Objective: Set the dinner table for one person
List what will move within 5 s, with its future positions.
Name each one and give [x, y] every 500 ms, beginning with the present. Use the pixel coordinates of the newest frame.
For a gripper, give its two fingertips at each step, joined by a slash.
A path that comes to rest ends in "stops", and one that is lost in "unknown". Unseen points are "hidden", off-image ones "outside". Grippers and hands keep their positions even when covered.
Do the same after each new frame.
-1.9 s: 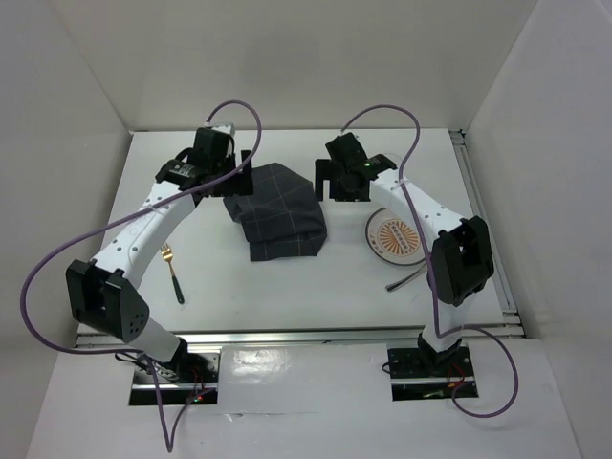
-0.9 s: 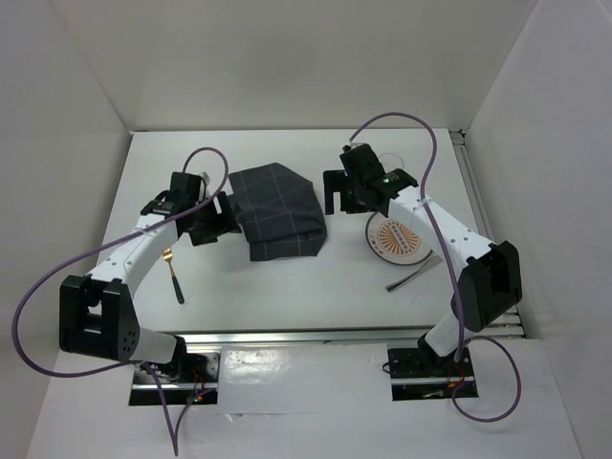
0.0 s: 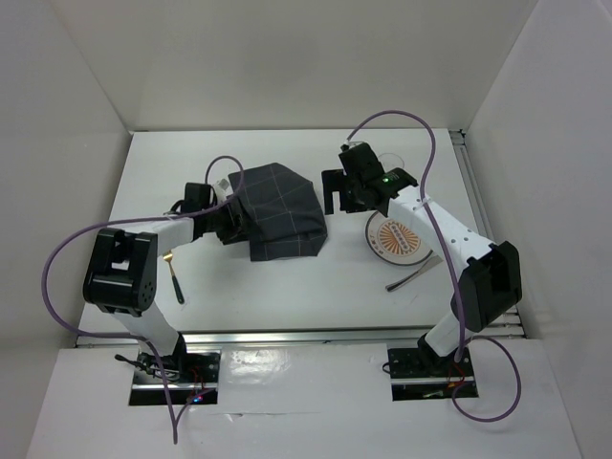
dark checked cloth placemat: [277, 211] [277, 211] [279, 211] [279, 209] [273, 204] [267, 199] [264, 186] [270, 142] [281, 209] [286, 251] [287, 255]
robot's left gripper: [248, 237]/[261, 230] [248, 226]/[264, 218] [249, 231]/[259, 226] [260, 181]/[260, 181] [261, 169]/[261, 169] [259, 161]/[259, 161] [248, 149]/[248, 149] [226, 104]/[226, 104] [209, 213]/[227, 197] [188, 233]/[198, 226] [189, 306]/[208, 288]
robot's right gripper: [328, 208]/[360, 205] [328, 208]/[360, 206] [327, 209]/[359, 207] [326, 219]/[356, 224] [293, 256]/[320, 265] [290, 244]/[312, 251] [298, 199]/[298, 199] [319, 92]/[319, 92] [291, 216]/[313, 201] [325, 230]/[339, 225] [347, 295]/[370, 311]

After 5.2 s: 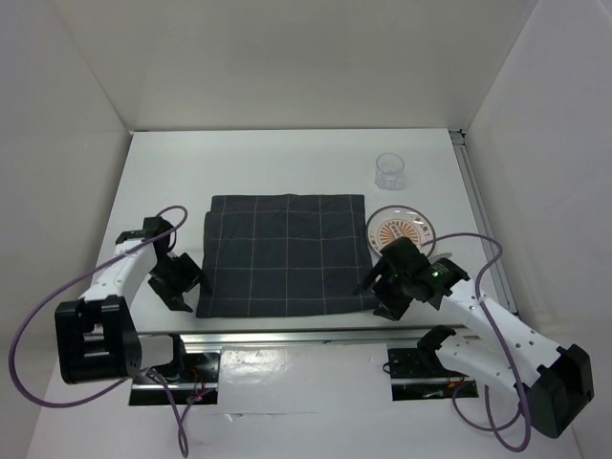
dark checked cloth placemat: [287, 255] [287, 255] [287, 255] [287, 255] [285, 228] [281, 193] [279, 169] [280, 139] [283, 167] [283, 191] [284, 195]
robot's left gripper: [191, 309]/[209, 293] [198, 311]/[212, 297] [195, 318]/[211, 302] [209, 317]/[212, 314] [212, 258]/[212, 258] [198, 158]/[198, 158] [196, 128]/[196, 128] [200, 101]/[200, 101] [209, 188]/[213, 184] [195, 212]/[206, 203] [226, 217]/[226, 217]
robot's right gripper: [356, 292]/[375, 312] [366, 297]/[378, 316] [370, 292]/[380, 310] [368, 292]/[376, 306] [372, 256]/[372, 256] [372, 164]/[372, 164] [371, 124]/[371, 124] [359, 86]/[359, 86] [353, 171]/[354, 172] [352, 187]/[364, 192] [331, 206]/[331, 206]

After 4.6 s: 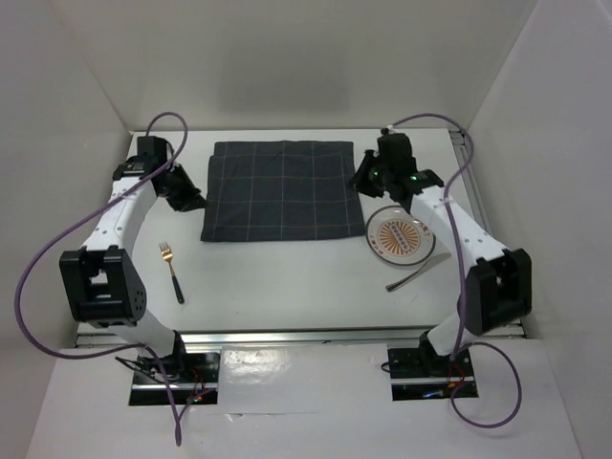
dark checked cloth placemat: [283, 191] [284, 196] [286, 201] [285, 208] stops
clear drinking glass: hidden hidden [389, 171] [389, 171] [389, 171] [389, 171] [389, 171] [386, 169] [371, 150] [354, 138] [337, 155]
robot's left gripper: [206, 205]/[207, 204] [226, 220]/[226, 220] [226, 237]/[226, 237] [224, 254]/[224, 254] [214, 233]/[214, 233] [203, 212]/[207, 209] [198, 214]/[211, 208] [198, 218]/[210, 213] stops
robot's right gripper: [348, 186]/[350, 186] [332, 213]/[332, 213] [336, 235]/[336, 235] [339, 244]/[339, 244] [338, 230]/[341, 230] [363, 169]/[379, 175] [392, 160]/[412, 169] [400, 169]/[403, 171] [401, 161]/[402, 162] [367, 134]/[368, 134] [352, 156]/[352, 156]

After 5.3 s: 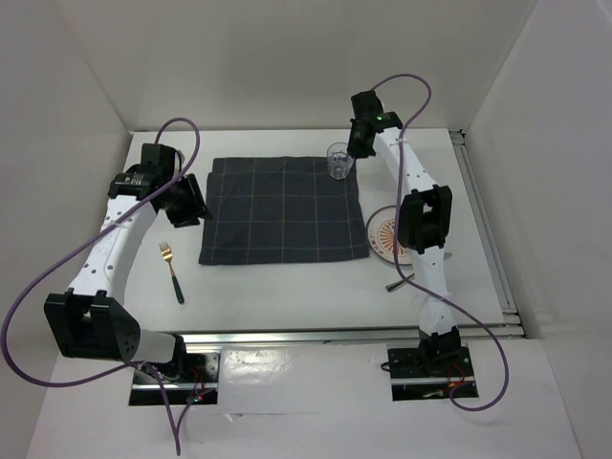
plate with orange sunburst: [401, 235] [401, 235] [401, 235] [401, 235] [401, 235] [401, 235] [401, 235] [401, 235] [403, 226] [378, 193] [319, 179]
robot's left gripper: [198, 222]/[210, 216] [198, 226]/[210, 221] [207, 221]/[219, 216] [213, 226]/[225, 222] [215, 231]/[227, 227] [214, 233]/[226, 229] [214, 233]/[226, 230] [214, 234]/[226, 230] [213, 234]/[225, 230] [211, 228]/[224, 225] [208, 223]/[221, 219]
robot's right gripper: [354, 157]/[355, 157] [337, 154]/[363, 160] [399, 120]/[430, 135] [401, 244]/[414, 266] [400, 251]/[406, 274] [400, 256]/[405, 280] [399, 255]/[403, 276] [399, 255]/[402, 270] [402, 258]/[402, 260] [419, 203]/[420, 204] [326, 206]/[326, 207]

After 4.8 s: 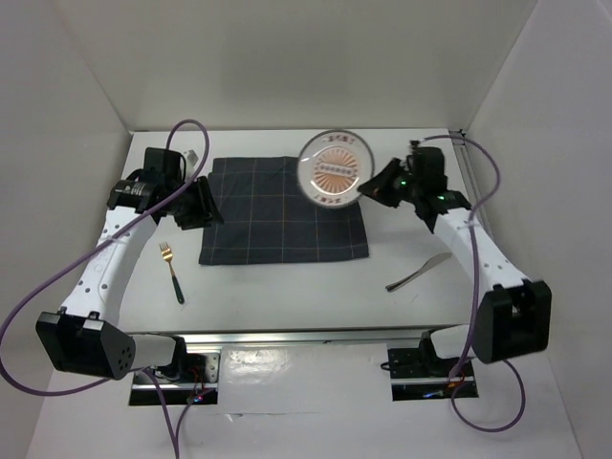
plate with orange sunburst: [336, 169] [295, 192] [282, 200] [283, 206] stops
gold fork with dark handle: [172, 273] [172, 273] [172, 273] [172, 273] [172, 273] [172, 273] [172, 273] [171, 275] [169, 276] [179, 223] [212, 211]
robot's left gripper: [210, 223]/[222, 219] [207, 222]/[220, 218] [204, 223]/[217, 219] [204, 223]/[217, 219] [203, 224]/[216, 219] [176, 243]/[194, 233] [166, 280]/[185, 265] [175, 296]/[191, 281] [178, 290]/[182, 286] [164, 240]/[169, 237] [218, 225]/[223, 224]
robot's right gripper: [361, 188]/[362, 189] [314, 214]/[315, 215] [305, 213]/[306, 213] [307, 217]/[307, 218] [301, 213]/[314, 226] [311, 198]/[333, 212] [331, 219]/[355, 230] [331, 224]/[356, 234] [331, 221]/[356, 230] [334, 216]/[361, 225] [349, 212]/[376, 224]

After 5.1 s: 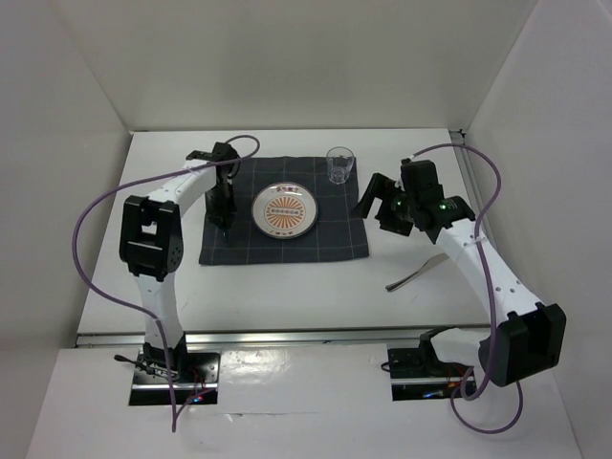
silver table knife: [419, 272] [419, 272] [419, 272] [420, 272] [418, 270] [419, 250] [385, 227] [333, 244] stops
robot's left gripper: [222, 227]/[228, 226] [228, 234]/[234, 234] [225, 227]/[234, 227] [225, 200]/[236, 198] [226, 206]/[236, 204] [225, 205]/[235, 203] [222, 206]/[233, 204] [219, 205]/[230, 204] [214, 205]/[225, 203] [214, 212]/[225, 211] [214, 213]/[225, 212]
robot's right gripper: [354, 213]/[381, 225] [371, 241]/[395, 257] [388, 273]/[409, 298] [393, 272]/[409, 292] [399, 274]/[408, 285] [407, 267]/[410, 270] [374, 223]/[379, 224] [344, 241]/[344, 241] [328, 244]/[338, 243] [329, 252]/[341, 250] [334, 255]/[338, 254]

